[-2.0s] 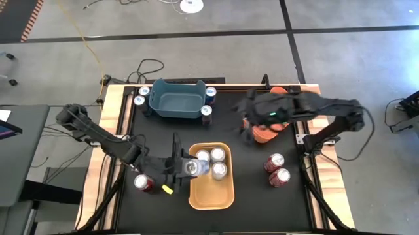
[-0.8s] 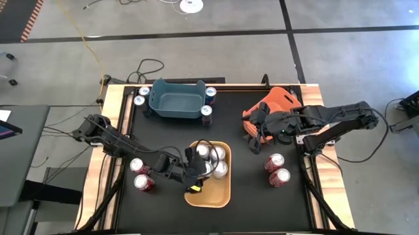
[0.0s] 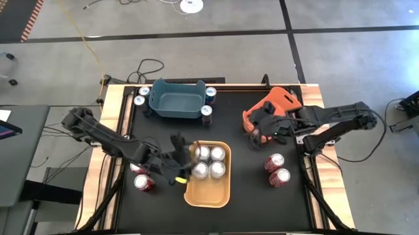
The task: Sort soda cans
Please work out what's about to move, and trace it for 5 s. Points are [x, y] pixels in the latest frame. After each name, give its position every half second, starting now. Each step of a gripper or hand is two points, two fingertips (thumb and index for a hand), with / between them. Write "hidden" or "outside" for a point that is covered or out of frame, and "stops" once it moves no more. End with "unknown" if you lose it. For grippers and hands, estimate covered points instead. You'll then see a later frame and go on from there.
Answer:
teal plastic bin: [177, 99] [177, 99] [177, 99] [177, 99] [177, 99] [177, 101] [178, 105] [177, 104] [173, 95] [163, 99] [168, 110]
left gripper: [187, 173]/[192, 147] [175, 142]/[181, 127] [175, 118]/[179, 106] [172, 118]/[175, 106] [170, 118]/[172, 109] [169, 119]/[170, 113] [168, 121]/[169, 117] [166, 119]/[168, 115] [164, 111]/[166, 108] [153, 112]/[155, 108] [153, 120]/[155, 117]
right gripper: [248, 136]/[247, 117] [240, 126]/[241, 108] [231, 116]/[233, 99] [232, 114]/[230, 100] stops

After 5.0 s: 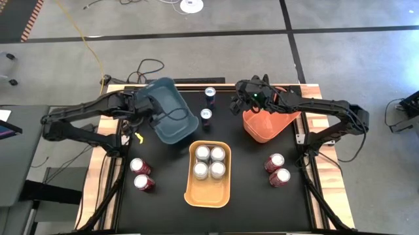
teal plastic bin: [168, 110] [174, 114] [180, 118] [180, 121] [178, 121] [178, 121] [178, 120] [174, 118] [172, 114] [172, 111] [173, 110]
slim blue can: [206, 118] [206, 118] [210, 117] [221, 114] stops
left gripper: [153, 120]/[155, 117] [160, 122]/[163, 118] [168, 123]/[170, 119] [171, 124]/[175, 118] [171, 122]/[176, 112] [170, 112]/[178, 104] [170, 108]/[174, 101] [172, 105]/[173, 99] [173, 101]/[174, 95] [172, 96]/[175, 90] [164, 94]/[169, 85]
hand on the left: outside outside outside outside outside outside outside [153, 234]/[153, 224] [151, 230]/[152, 219] [140, 229]/[142, 214] [126, 231]/[127, 216]

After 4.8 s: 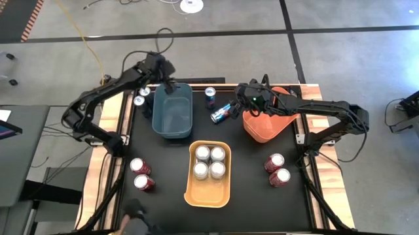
slim blue can: [147, 96] [147, 96] [147, 96] [147, 96] [147, 96] [148, 94] [162, 78] [171, 85] [180, 91] [179, 93] [174, 94]
left gripper: [168, 92]/[175, 86] [157, 96]/[160, 84] [154, 97]/[153, 86] [153, 98]/[147, 89] [152, 99]/[142, 91] [152, 97]/[144, 89] [158, 86]/[163, 72] [167, 92]/[174, 81] [177, 99]/[184, 89] [177, 101]/[185, 91] [175, 103]/[183, 91]
hand on the left: [126, 231]/[127, 216] outside outside outside outside outside outside outside [149, 234]/[144, 231] [147, 234]/[141, 231] [142, 234]/[135, 228]

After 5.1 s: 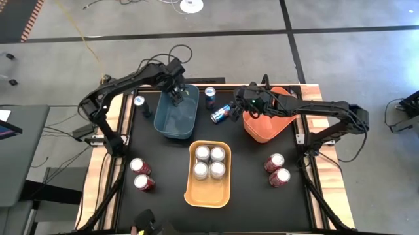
slim blue can: [142, 106] [142, 106] [142, 106] [142, 106] [142, 106] [142, 106] [143, 96] [151, 85] [169, 83] [184, 89] [186, 92]
left gripper: [174, 103]/[183, 91] [158, 97]/[162, 84] [147, 110]/[145, 95] [147, 112]/[143, 98] [147, 112]/[141, 100] [147, 111]/[141, 101] [147, 102]/[143, 90] [152, 92]/[151, 79] [166, 90]/[170, 77] [181, 97]/[186, 84] [184, 99]/[189, 88]
right gripper: [231, 117]/[230, 104] [230, 117]/[230, 104] [229, 119]/[228, 105] [228, 121]/[226, 108] [228, 121]/[226, 108] [228, 121]/[226, 108] [230, 124]/[225, 111] [232, 126]/[225, 114] [233, 127]/[226, 114] [233, 126]/[228, 113] [234, 126]/[230, 112]

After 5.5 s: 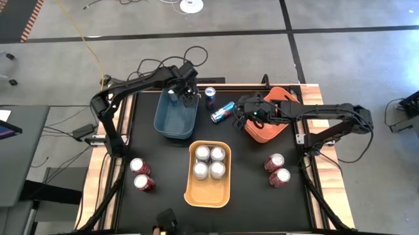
slim blue can: [210, 97] [210, 97] [210, 97] [210, 97] [210, 97] [210, 97] [210, 95] [201, 92] [188, 94] [184, 101] [186, 107]
left gripper: [187, 102]/[193, 92] [185, 104]/[195, 93] [176, 96]/[185, 83] [175, 104]/[175, 91] [167, 111]/[165, 93] [162, 106]/[160, 90] [163, 100]/[159, 88] stops
right gripper: [234, 125]/[233, 112] [234, 124]/[233, 111] [224, 121]/[222, 108] [215, 111]/[213, 97] [211, 106]/[210, 91] [211, 105]/[210, 91] [211, 102]/[210, 89] [203, 99]/[202, 86] [191, 101]/[190, 88] [186, 107]/[185, 95] [187, 113]/[186, 100]

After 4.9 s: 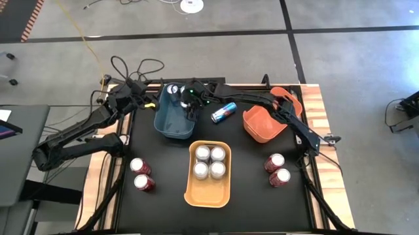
slim blue can: [185, 107] [187, 106] [187, 106] [188, 106] [188, 106] [188, 106] [188, 106] [188, 106] [188, 105] [179, 104] [174, 104]
left gripper: [162, 97]/[159, 85] [162, 97]/[159, 85] [169, 102]/[170, 88] [176, 106]/[179, 91] [179, 109]/[182, 93] [183, 111]/[184, 95] [186, 113]/[187, 96] [187, 112]/[188, 97] [187, 110]/[188, 99] [179, 110]/[181, 99] [174, 110]/[175, 99]
right gripper: [187, 113]/[186, 101] [188, 112]/[187, 99] [199, 105]/[197, 91] [210, 99]/[208, 85] [222, 103]/[217, 90] [234, 108]/[227, 95] stops

